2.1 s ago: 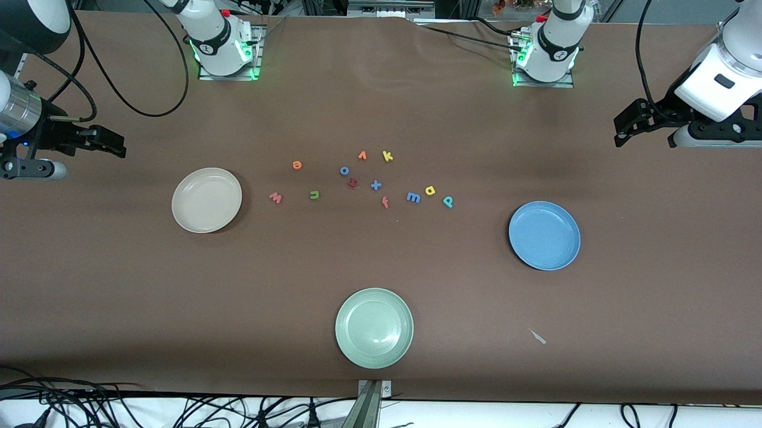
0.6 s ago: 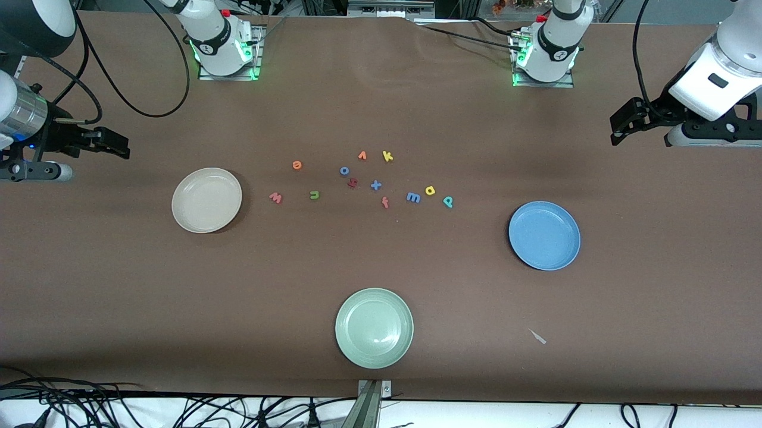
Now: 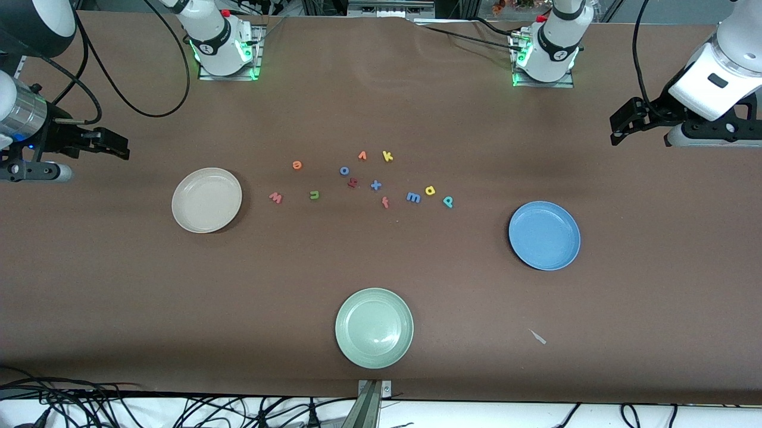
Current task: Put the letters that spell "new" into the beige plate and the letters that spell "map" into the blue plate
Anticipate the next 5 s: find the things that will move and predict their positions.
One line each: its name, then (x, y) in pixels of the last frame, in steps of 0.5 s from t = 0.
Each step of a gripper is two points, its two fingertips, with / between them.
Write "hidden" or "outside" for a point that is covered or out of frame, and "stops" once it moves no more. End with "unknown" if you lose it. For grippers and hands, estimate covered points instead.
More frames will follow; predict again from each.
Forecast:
robot's right gripper: (80, 154)/(126, 155) (80, 154)/(126, 155) (80, 154)/(126, 155) (80, 154)/(126, 155) (80, 154)/(126, 155) (80, 154)/(126, 155) (80, 154)/(126, 155) (81, 154)/(127, 155) (134, 163)/(177, 157) (218, 185)/(254, 173) (249, 201)/(276, 183)

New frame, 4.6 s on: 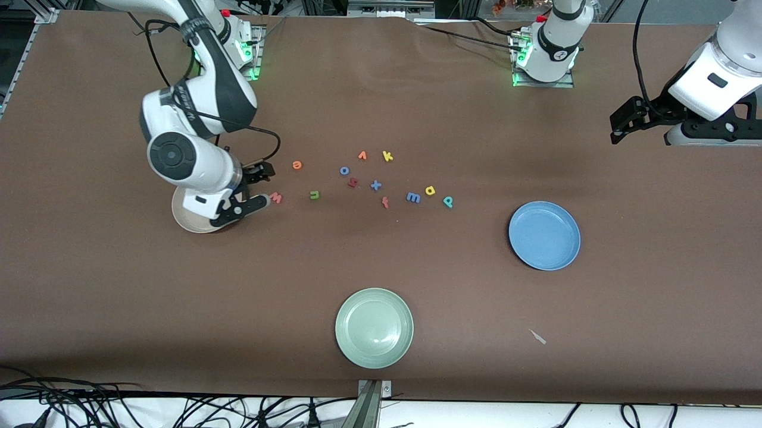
pink letter w: (276, 197) (276, 197) hidden hidden hidden hidden hidden hidden hidden (207, 204) (207, 204)
robot's left gripper: (613, 141)/(662, 141) (613, 140)/(662, 141) (613, 140)/(662, 141) (613, 140)/(662, 141) (613, 140)/(662, 141) (613, 140)/(662, 141) (613, 140)/(661, 141) (593, 135)/(641, 138) (530, 160)/(571, 168) (478, 192)/(513, 202) (453, 203)/(487, 199)
robot's right gripper: (231, 191)/(264, 178) (254, 202)/(279, 183) (266, 203)/(284, 179) (267, 207)/(279, 184) (271, 204)/(274, 196) (237, 202)/(242, 194) (199, 198)/(206, 189) (208, 194)/(236, 177) (263, 173)/(293, 164) (275, 163)/(304, 157) (282, 162)/(308, 156)

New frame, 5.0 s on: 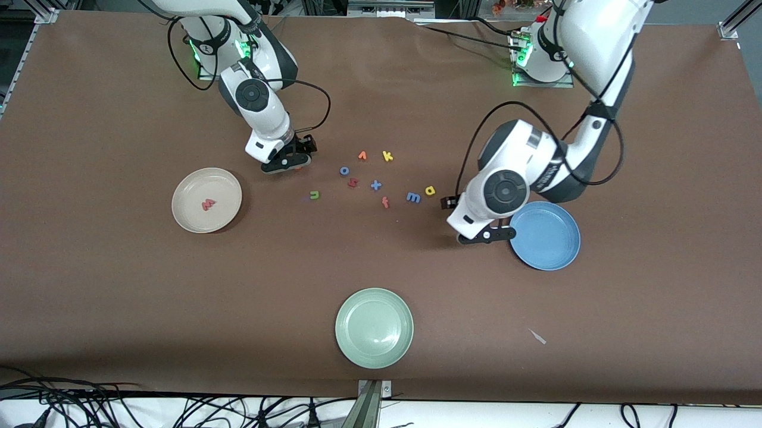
robot's left gripper: (454, 203)/(488, 200) (417, 215)/(442, 196) (405, 212)/(418, 185) (404, 211)/(412, 183) (407, 210)/(413, 190) (408, 208)/(412, 194) (408, 207)/(412, 195) (408, 207)/(412, 194) (409, 203)/(412, 191) (410, 199)/(413, 191) (430, 205)/(434, 197)
robot's right gripper: (282, 162)/(308, 156) (287, 164)/(307, 159) (289, 167)/(307, 163) (293, 167)/(302, 165) (277, 175)/(286, 173) (223, 193)/(232, 189) (210, 200)/(233, 191) (255, 199)/(287, 192) (292, 199)/(323, 194) (298, 197)/(327, 192) (304, 197)/(321, 194)

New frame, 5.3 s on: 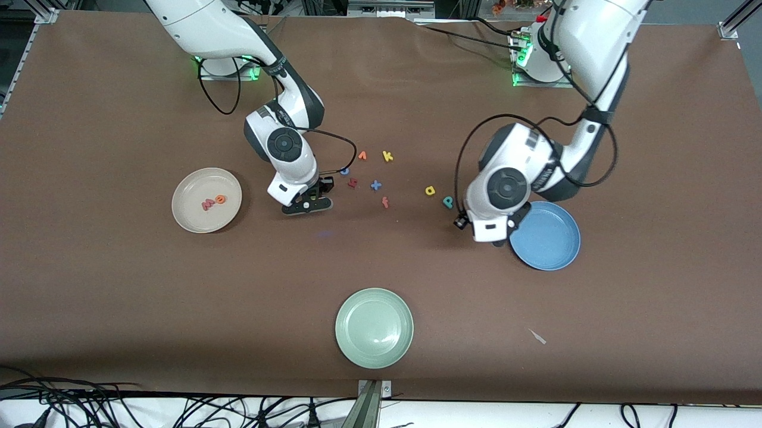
robot's left gripper: (463, 212)/(468, 205) (505, 219)/(514, 214) (543, 228)/(552, 226) (537, 233)/(560, 230) (500, 221)/(534, 217) (467, 209)/(500, 205) (439, 208)/(468, 202) (420, 197)/(443, 193) (420, 194)/(442, 189) (424, 193)/(435, 191) (432, 196)/(441, 194)
robot's right gripper: (307, 196)/(319, 194) (309, 196)/(318, 195) (269, 201)/(278, 199) (214, 201)/(222, 198) (201, 198)/(222, 189) (176, 182)/(211, 169) (150, 160)/(189, 150) (103, 142)/(147, 136) (80, 133)/(125, 131) (84, 137)/(129, 135) (79, 149)/(126, 147)

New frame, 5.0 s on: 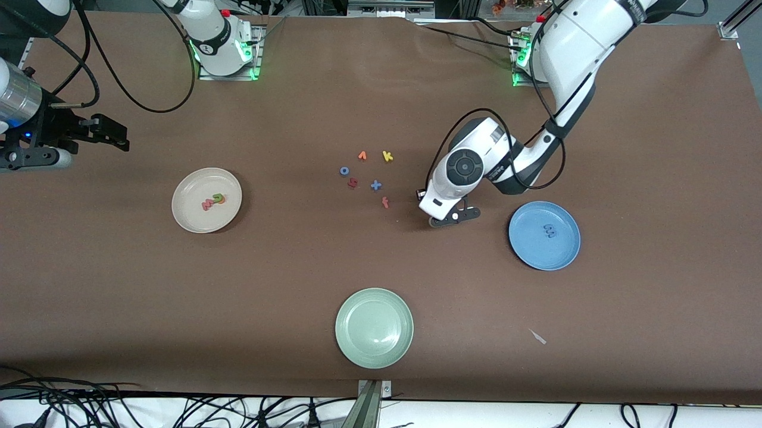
robot's left gripper: (432, 196)/(441, 194) (477, 210)/(487, 209) (526, 224)/(536, 225) (512, 222)/(538, 225) (454, 203)/(482, 201) (436, 202)/(461, 195) (433, 203)/(456, 196) (442, 202)/(452, 200) (457, 201)/(466, 199) (507, 214)/(517, 213) (546, 221)/(556, 222)

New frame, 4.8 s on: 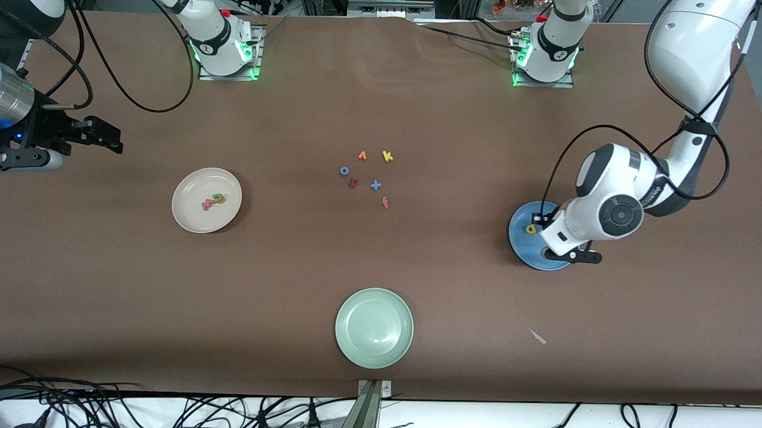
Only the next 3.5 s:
robot's left gripper: (541, 221)/(552, 222) (540, 222)/(559, 224) (551, 231)/(590, 235) (582, 219)/(628, 223) (620, 192)/(669, 197) (624, 182)/(672, 186) (625, 167)/(674, 170) (634, 159)/(682, 160)

